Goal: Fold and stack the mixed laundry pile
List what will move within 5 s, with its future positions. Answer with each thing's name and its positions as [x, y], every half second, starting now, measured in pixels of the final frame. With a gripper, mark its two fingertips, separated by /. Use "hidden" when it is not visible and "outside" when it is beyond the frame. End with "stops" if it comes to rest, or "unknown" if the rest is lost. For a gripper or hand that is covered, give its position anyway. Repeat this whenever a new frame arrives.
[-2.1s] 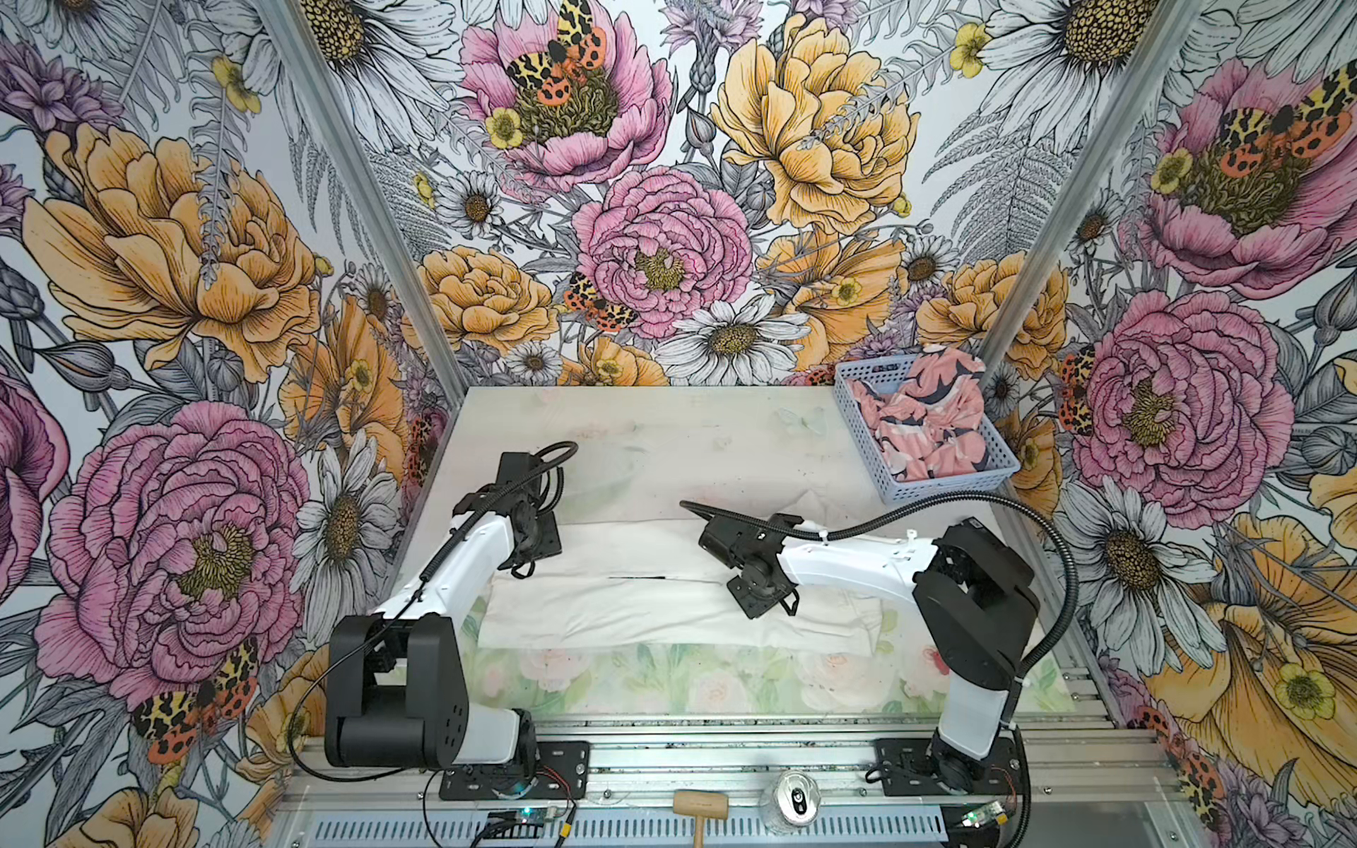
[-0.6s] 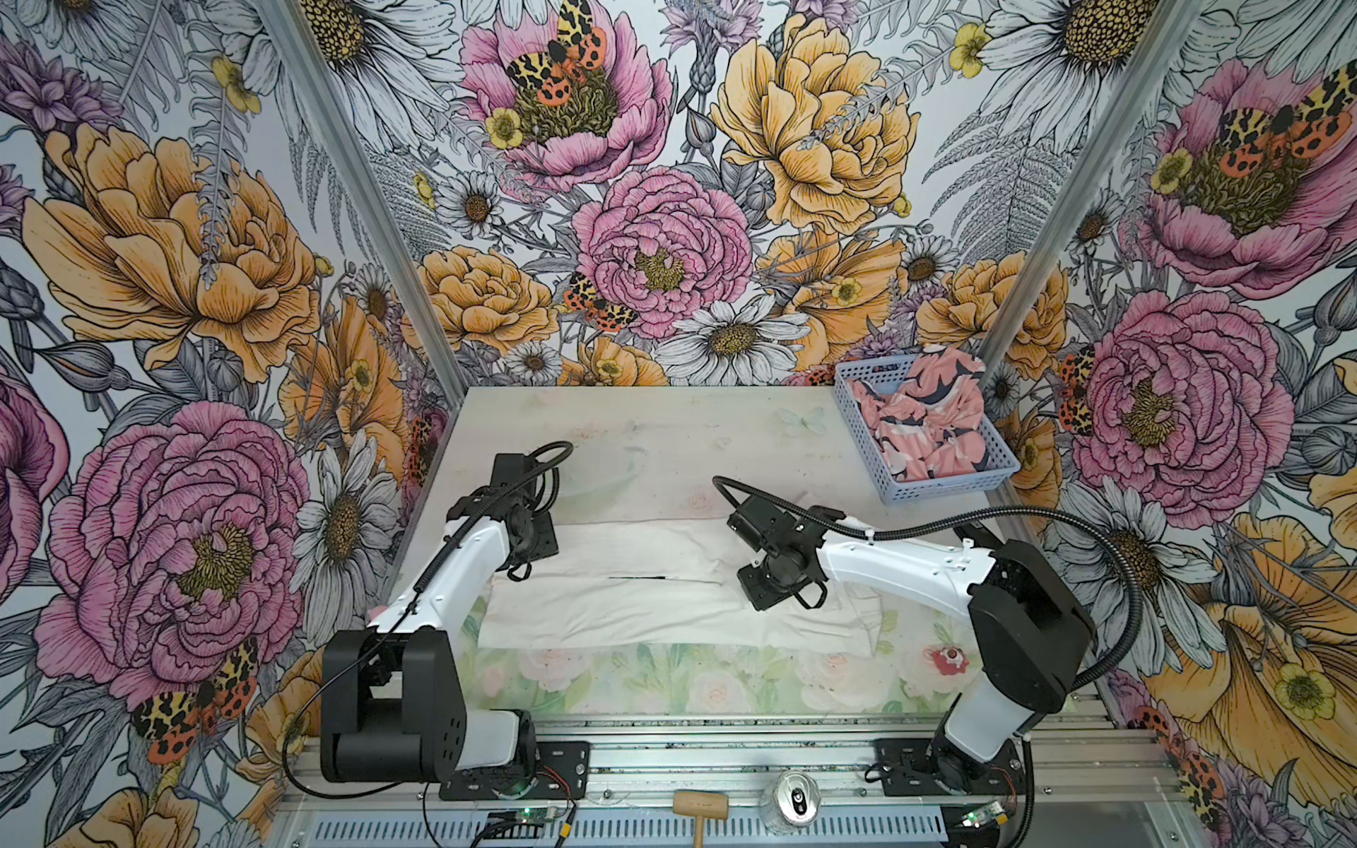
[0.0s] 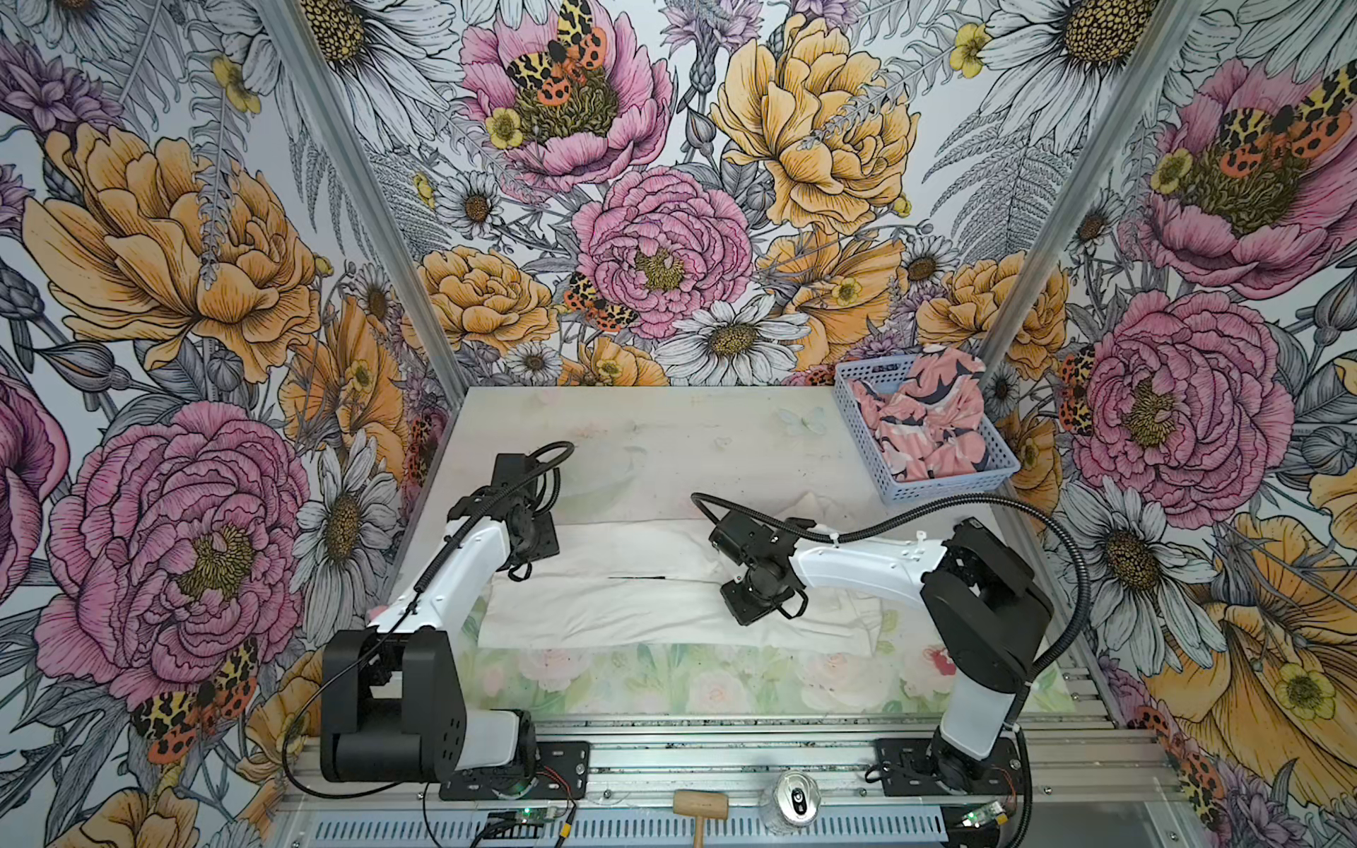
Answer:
robot's left gripper: [515, 553]/[547, 544] [544, 542]/[575, 536] [544, 542]/[573, 534] [536, 549]/[564, 540] stops
robot's right gripper: [739, 613]/[748, 608] [796, 553]/[813, 551] [825, 506]/[840, 508] [816, 500]/[829, 503] [810, 500]/[817, 502] [825, 507]/[826, 507] [834, 510]/[834, 511] [840, 504]/[855, 508] [835, 540]/[848, 541] [854, 544]/[871, 546] [837, 603]/[855, 609]

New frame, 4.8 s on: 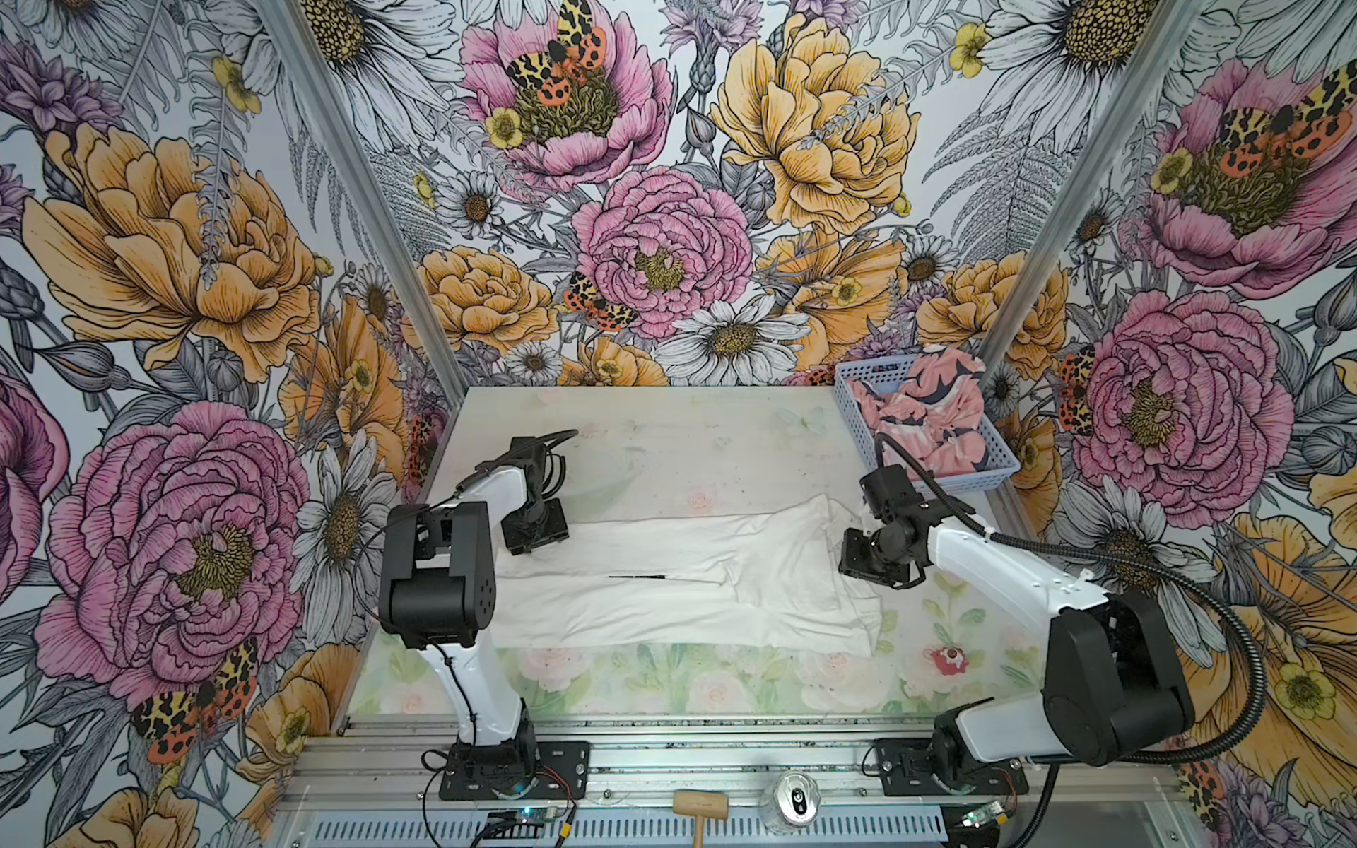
white T-shirt: [683, 581] [683, 581] [683, 581] [683, 581] [683, 581] [681, 579] [664, 553] [648, 531] [653, 526] [653, 524] [664, 522]
robot's left gripper: [531, 550]/[558, 540] [531, 549]/[558, 540] [531, 549]/[558, 540] [531, 549]/[558, 540] [532, 549]/[560, 540] [541, 547]/[568, 540] [512, 553]/[540, 541] [527, 558]/[557, 545] [549, 565]/[579, 556] [559, 571]/[589, 561] [551, 578]/[585, 564]
robot's right gripper: [841, 570]/[859, 574] [832, 604]/[848, 611] [837, 608]/[838, 608] [841, 619]/[842, 620] [840, 607]/[854, 614] [816, 563]/[834, 567] [781, 493]/[798, 494] [745, 434]/[762, 434] [765, 415]/[788, 416] [765, 497]/[788, 501] [744, 432]/[764, 437]

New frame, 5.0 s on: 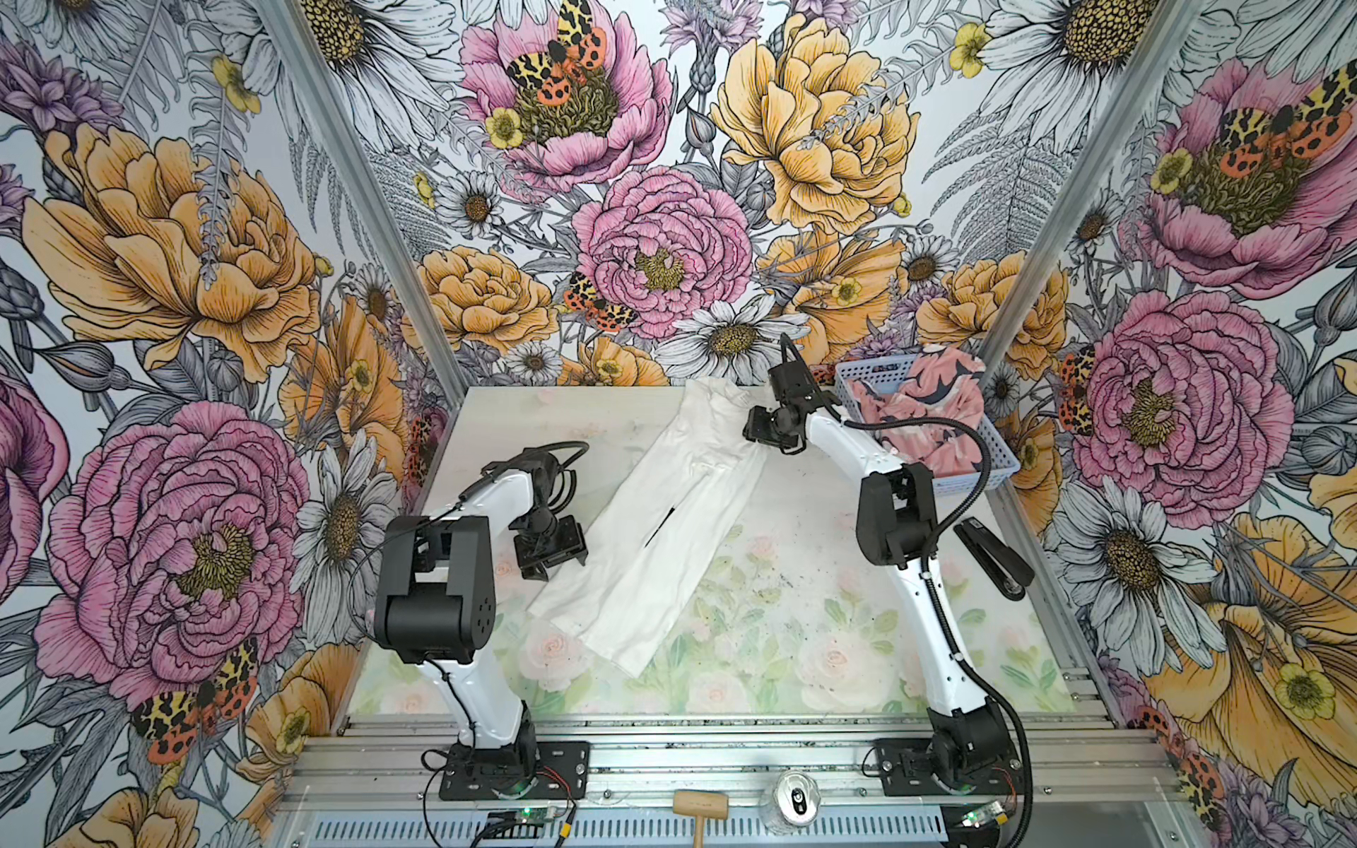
white T-shirt: [664, 522] [674, 522] [701, 543] [706, 547] [706, 547] [706, 547] [706, 547] [707, 547] [708, 547] [710, 542] [710, 533]
robot's left gripper: [551, 578]/[585, 564] [585, 605]/[620, 596] [648, 664]/[684, 655] [631, 673]/[668, 661] [614, 664]/[653, 649] [596, 694]/[636, 677] [602, 689]/[642, 672] [618, 693]/[645, 684] [643, 690]/[644, 689] [633, 680]/[635, 679] [642, 648]/[643, 648]
robot's right gripper: [744, 432]/[764, 437] [744, 424]/[766, 429] [755, 441]/[779, 444] [765, 504]/[790, 508] [770, 650]/[797, 655] [749, 683]/[777, 689] [760, 685]/[761, 686] [768, 687]/[768, 687] [768, 686]/[769, 686] [774, 675]/[775, 675] [777, 646]/[778, 647]

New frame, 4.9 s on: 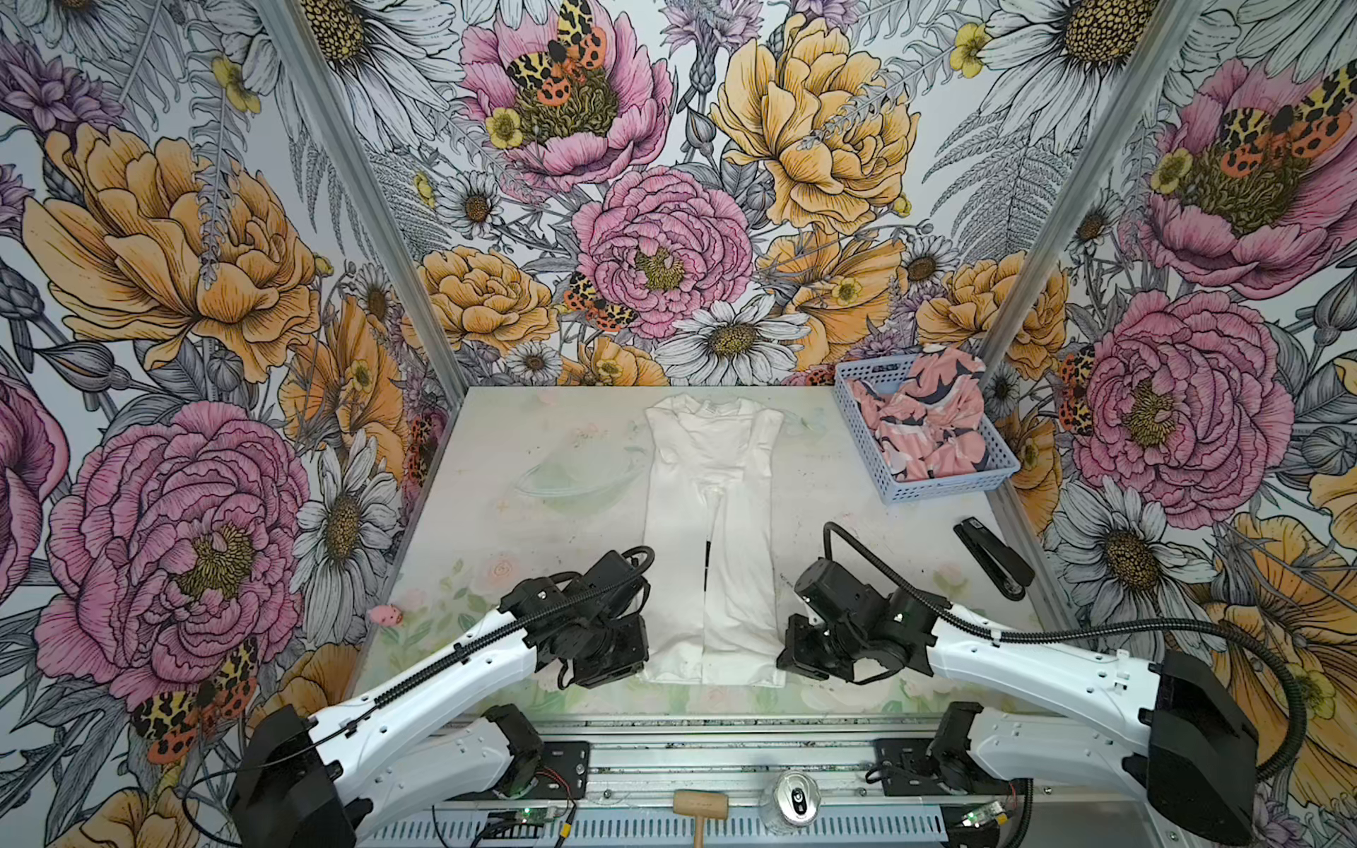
white T-shirt: [710, 538] [710, 509] [710, 500] stops
robot's left gripper: [639, 666]/[640, 666] [651, 567]/[652, 567] [653, 511]/[654, 510] [653, 501]/[654, 501] [653, 502]/[654, 502] [630, 495]/[650, 489] [655, 529]/[675, 525] [657, 490]/[676, 486] [646, 471]/[666, 467] [629, 557]/[650, 553] [630, 573]/[651, 569]
robot's right gripper: [779, 663]/[780, 663] [766, 574]/[767, 575] [768, 522]/[768, 522] [766, 512]/[767, 512] [764, 506]/[765, 506] [765, 501]/[780, 509] [734, 529]/[749, 536] [736, 486]/[751, 494] [753, 476]/[769, 484] [754, 565]/[772, 570] [763, 577]/[780, 582]

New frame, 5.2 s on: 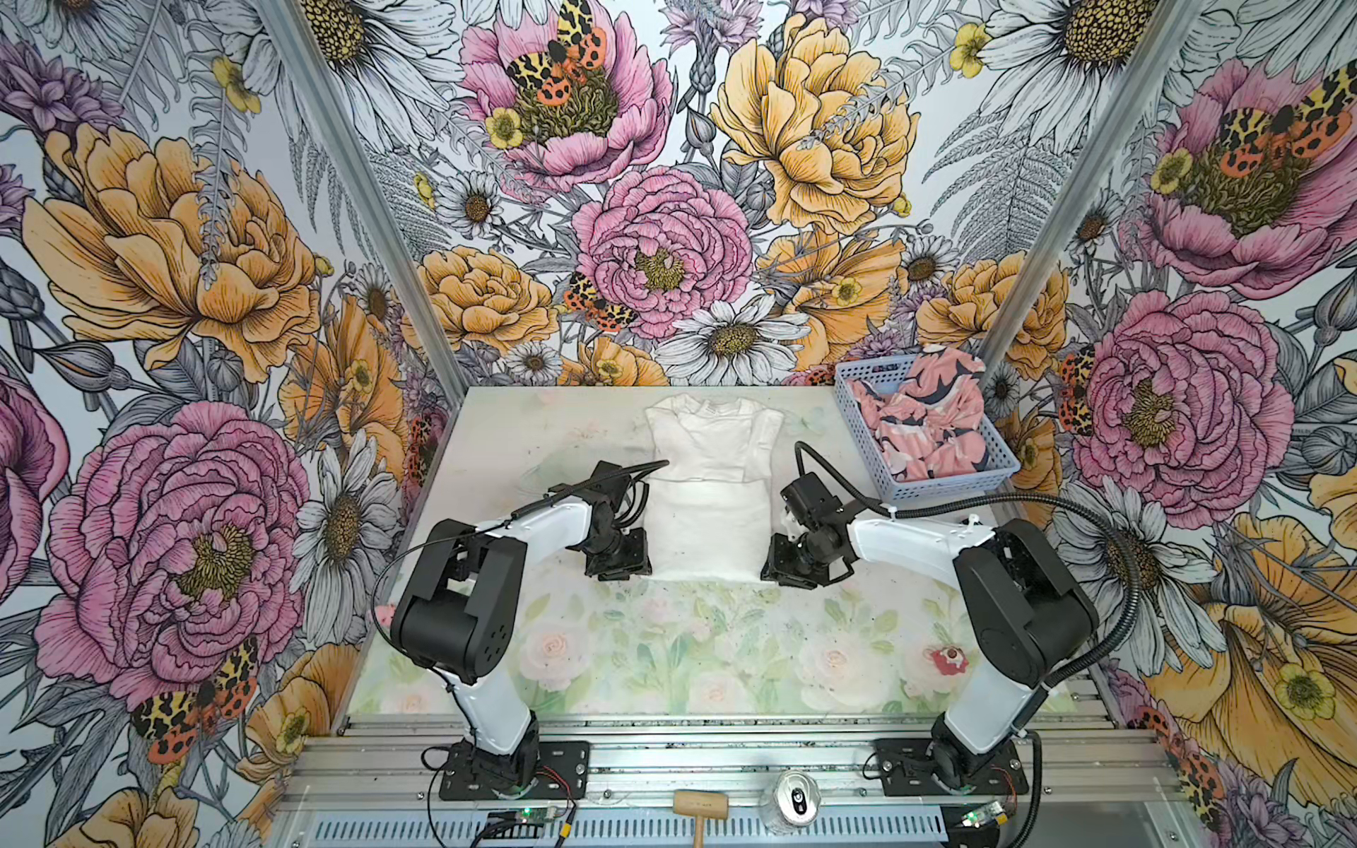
white T-shirt: [710, 490] [710, 490] [715, 511] [725, 551] [731, 532] [727, 522] stops
robot's left gripper: [631, 576]/[651, 572] [648, 572]/[649, 571] [651, 592]/[652, 592] [649, 619]/[650, 619] [662, 517]/[663, 517] [668, 476]/[669, 476] [652, 466]/[671, 463] [664, 468]/[687, 465] [681, 475]/[710, 473] [673, 475]/[702, 472] [712, 495]/[761, 498]
robot's right gripper: [763, 576]/[780, 581] [766, 575]/[769, 576] [777, 594]/[778, 595] [799, 622]/[800, 623] [803, 533]/[804, 533] [791, 484]/[792, 484] [786, 473]/[797, 479] [773, 483]/[790, 490] [764, 480]/[782, 485] [760, 475]/[778, 480] [803, 452]/[830, 460]

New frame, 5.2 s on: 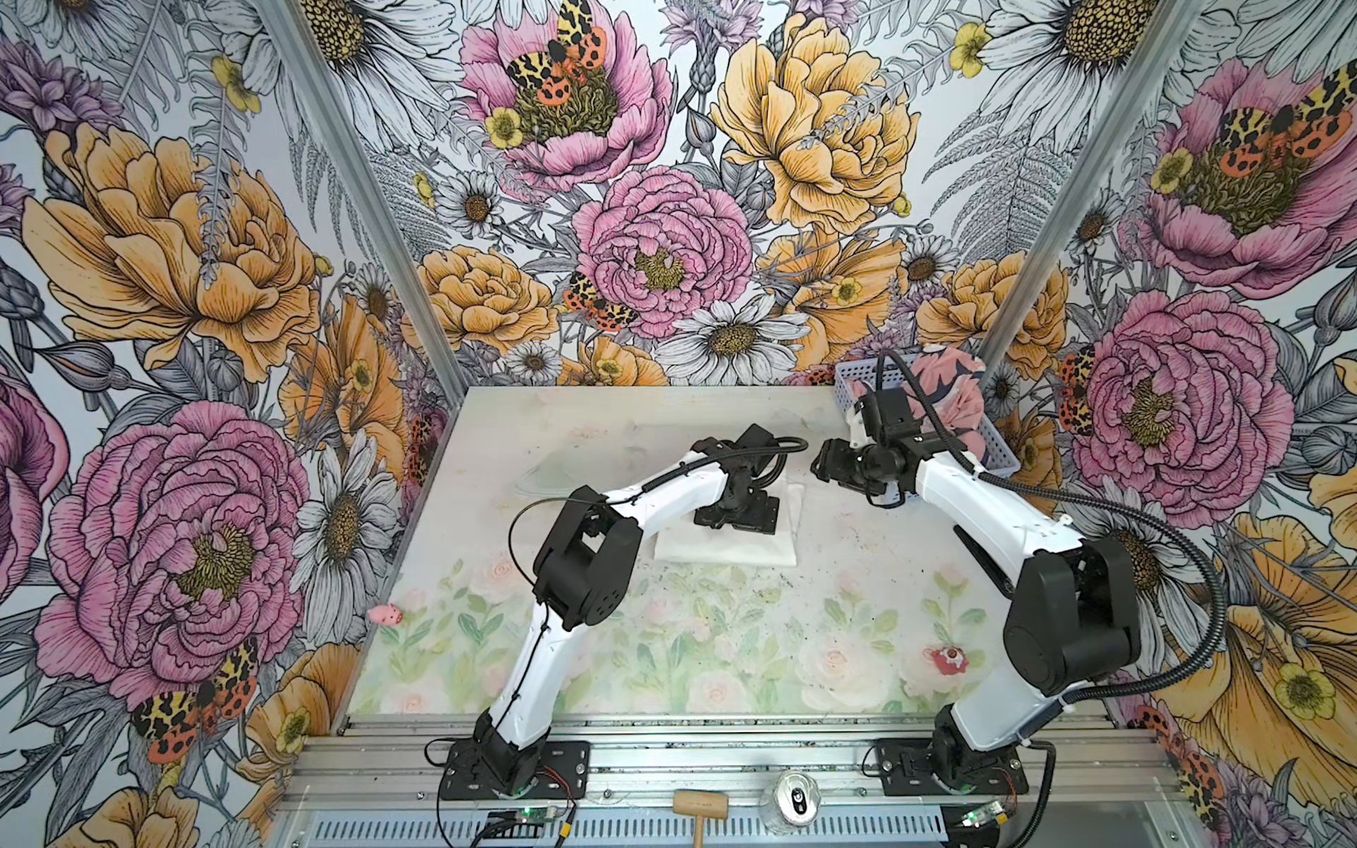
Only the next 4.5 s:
white T-shirt: [727, 519] [653, 514] [576, 511] [525, 513] [517, 514] stops
pink shark-print garment: [927, 418] [927, 418] [927, 418] [927, 418] [927, 418] [927, 418] [925, 420] [925, 419] [922, 396] [838, 407]
robot's left gripper: [717, 521]/[766, 527] [677, 530]/[725, 537] [554, 524]/[604, 527] [480, 535]/[532, 538] [472, 544]/[525, 537] [473, 543]/[525, 533] [506, 489]/[561, 482] [552, 493]/[605, 482] [558, 482]/[611, 468] [554, 481]/[607, 465]
robot's right gripper: [813, 468]/[842, 477] [817, 482]/[848, 491] [816, 482]/[846, 492] [810, 486]/[841, 496] [803, 490]/[834, 499] [804, 490]/[835, 499] [885, 414]/[927, 430] [905, 441]/[906, 441] [947, 294]/[948, 295] [868, 252]/[868, 252]

